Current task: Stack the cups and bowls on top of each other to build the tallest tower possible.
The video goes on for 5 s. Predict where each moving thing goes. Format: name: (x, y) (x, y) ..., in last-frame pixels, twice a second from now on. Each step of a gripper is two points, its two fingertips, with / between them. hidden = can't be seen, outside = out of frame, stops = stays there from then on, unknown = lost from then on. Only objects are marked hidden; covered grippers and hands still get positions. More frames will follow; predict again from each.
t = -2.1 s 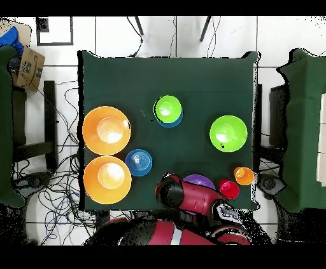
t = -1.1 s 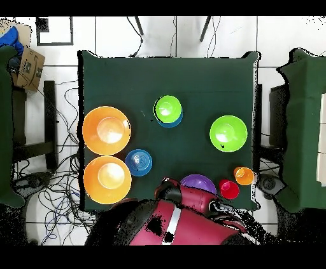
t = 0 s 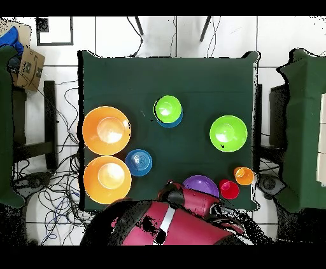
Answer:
purple bowl: (200, 193) (201, 194) (202, 193) (201, 189) (200, 175) (197, 151) (194, 133) (190, 120) (182, 114) (177, 113) (176, 112)
gripper: (181, 187)/(181, 187) (182, 186)/(182, 186) (183, 184)/(183, 184) (183, 181)/(183, 181) (180, 167)/(180, 167) (178, 140)/(178, 140) (178, 122)/(178, 122) (175, 107)/(175, 107) (167, 105)/(167, 105) (164, 108)/(164, 108) (165, 106)/(165, 106)

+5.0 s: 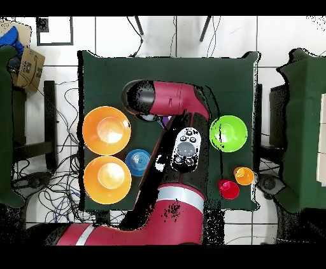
purple bowl: (176, 112) (177, 113) (177, 113) (174, 113) (176, 114) (178, 113) (178, 112) (174, 112) (167, 113) (158, 114) (158, 115)
gripper: (165, 106)/(165, 106) (166, 107)/(166, 107) (164, 109)/(164, 109) (160, 112)/(160, 112) (165, 113)/(165, 113) (168, 110)/(168, 110) (166, 108)/(166, 108) (161, 107)/(161, 107) (151, 105)/(151, 105) (142, 103)/(142, 103) (142, 100)/(142, 100)

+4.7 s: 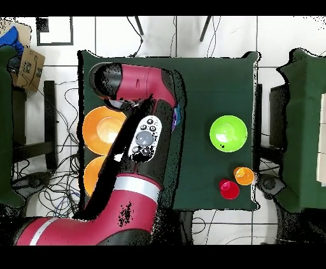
purple bowl: (156, 115) (159, 116) (169, 116) (171, 116) (171, 116) (172, 114) (172, 112) (176, 112) (176, 112) (174, 114) (173, 115)
gripper: (141, 101)/(141, 101) (144, 99)/(144, 99) (151, 100)/(151, 100) (154, 100)/(154, 100) (154, 101)/(154, 101) (155, 99)/(155, 99) (155, 95)/(155, 95) (159, 95)/(159, 95) (160, 95)/(160, 95) (157, 98)/(157, 98) (156, 98)/(156, 98)

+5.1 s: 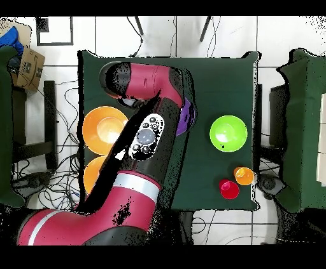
purple bowl: (173, 115) (172, 115) (171, 115) (170, 114) (169, 113) (168, 117) (168, 122) (168, 123) (170, 122) (175, 117) (181, 110)
gripper: (156, 98)/(156, 98) (156, 98)/(156, 98) (156, 97)/(156, 97) (154, 96)/(154, 96) (152, 96)/(152, 96) (151, 102)/(151, 102) (151, 107)/(151, 107) (151, 108)/(151, 108) (153, 108)/(153, 108) (161, 104)/(161, 104) (169, 98)/(169, 98)

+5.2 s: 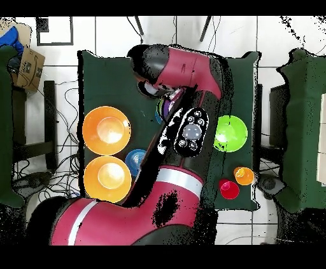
purple bowl: (183, 108) (182, 103) (179, 101) (176, 102) (172, 103) (171, 104) (171, 104) (172, 104) (172, 104) stops
gripper: (171, 94)/(171, 94) (167, 84)/(167, 84) (163, 83)/(163, 83) (161, 89)/(161, 89) (157, 92)/(157, 92) (156, 92)/(156, 92) (156, 92)/(156, 92) (157, 92)/(157, 92) (157, 94)/(157, 94) (158, 96)/(158, 96) (160, 98)/(160, 98)

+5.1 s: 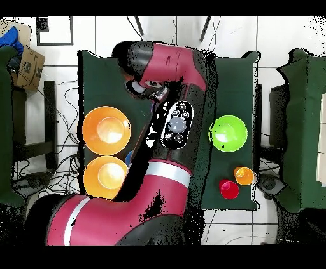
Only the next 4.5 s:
gripper: (160, 98)/(160, 98) (162, 99)/(162, 99) (163, 99)/(163, 99) (162, 95)/(162, 95) (161, 93)/(161, 93) (161, 95)/(161, 95) (156, 94)/(164, 101) (157, 93)/(165, 100) (157, 87)/(166, 94) (159, 78)/(168, 85)

